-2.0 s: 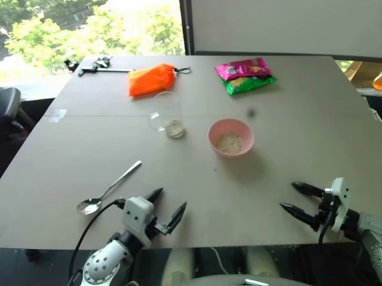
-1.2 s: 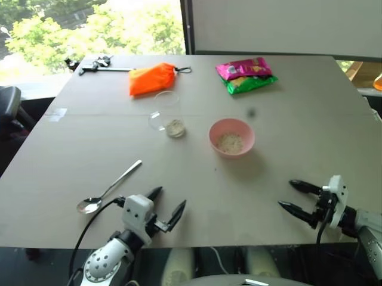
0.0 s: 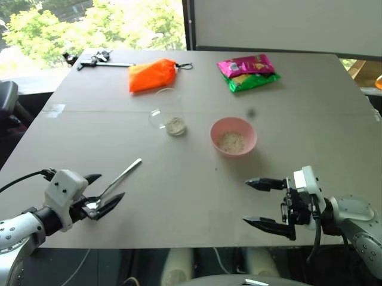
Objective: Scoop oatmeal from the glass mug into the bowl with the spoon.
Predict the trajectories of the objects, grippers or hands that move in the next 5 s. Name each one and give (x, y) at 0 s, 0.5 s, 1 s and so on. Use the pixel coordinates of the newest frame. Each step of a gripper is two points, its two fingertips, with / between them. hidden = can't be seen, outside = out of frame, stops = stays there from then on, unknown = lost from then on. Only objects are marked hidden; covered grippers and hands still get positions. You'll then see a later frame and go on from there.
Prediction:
metal spoon: (108, 189) (108, 189) (111, 186) (138, 179) (171, 169) (203, 160) (206, 158) (208, 154) stops
left gripper: (101, 175)/(125, 193) (97, 173)/(118, 192) (113, 179)/(120, 187) (141, 175)/(144, 178) (173, 166)/(176, 169) (205, 157)/(208, 160) (208, 157)/(210, 159) (209, 152)/(212, 154) (209, 151)/(212, 153) (209, 151)/(211, 154) (199, 141)/(208, 150)
right gripper: (245, 182)/(242, 219) (242, 181)/(239, 217) (244, 181)/(239, 215) (232, 165)/(231, 193) (218, 148)/(221, 166) (204, 130)/(210, 139) (214, 129)/(219, 137) (211, 131)/(215, 137) (212, 130)/(216, 136) (214, 127)/(218, 133) (215, 126)/(219, 132)

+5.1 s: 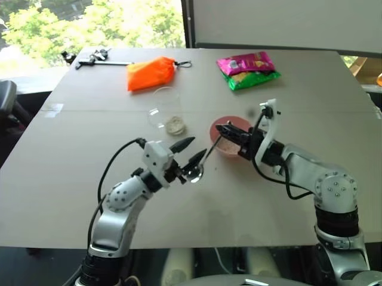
metal spoon: (208, 154) (216, 141) (221, 136) (224, 120) (218, 83) (206, 94) (205, 122) (210, 114) (216, 102) (222, 100) (233, 89)
glass mug: (169, 114) (169, 114) (169, 114) (169, 122) (171, 122) (192, 126) (199, 131) (201, 131) (201, 131) stops
left gripper: (195, 137)/(207, 149) (134, 111)/(151, 119) (140, 111)/(155, 117) (147, 109)/(150, 111) (149, 110)/(152, 113) (173, 111)/(176, 114) (183, 113)/(186, 115) (185, 113)/(188, 115) (185, 113)/(187, 115) stops
right gripper: (215, 126)/(219, 132) (225, 113)/(229, 119) (230, 108)/(234, 114) (235, 90)/(239, 97) (229, 46)/(232, 55) (205, 64)/(209, 71) (200, 98)/(204, 104) (209, 88)/(213, 94) (222, 73)/(226, 80) (236, 73)/(239, 79) (253, 63)/(257, 70)

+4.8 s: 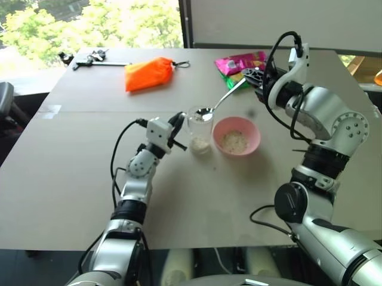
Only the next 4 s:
metal spoon: (226, 96) (245, 78) (255, 106) (241, 99) (210, 95) (199, 106) (192, 121) (190, 124) (190, 124)
glass mug: (199, 130) (197, 129) (186, 126) stops
left gripper: (182, 112)/(184, 114) (181, 112)/(183, 114) (168, 110)/(171, 113) (167, 110)/(170, 113) (169, 109)/(172, 112) (168, 113)/(172, 116) (166, 118)/(173, 121) (157, 124)/(169, 130) (158, 167)/(170, 174)
right gripper: (242, 71)/(245, 77) (271, 51)/(274, 58) (262, 82)/(265, 88) (236, 77)/(241, 83) (211, 68)/(216, 75) (218, 64)/(222, 73) (232, 62)/(237, 72) (239, 80)/(244, 89) (275, 160)/(268, 171)

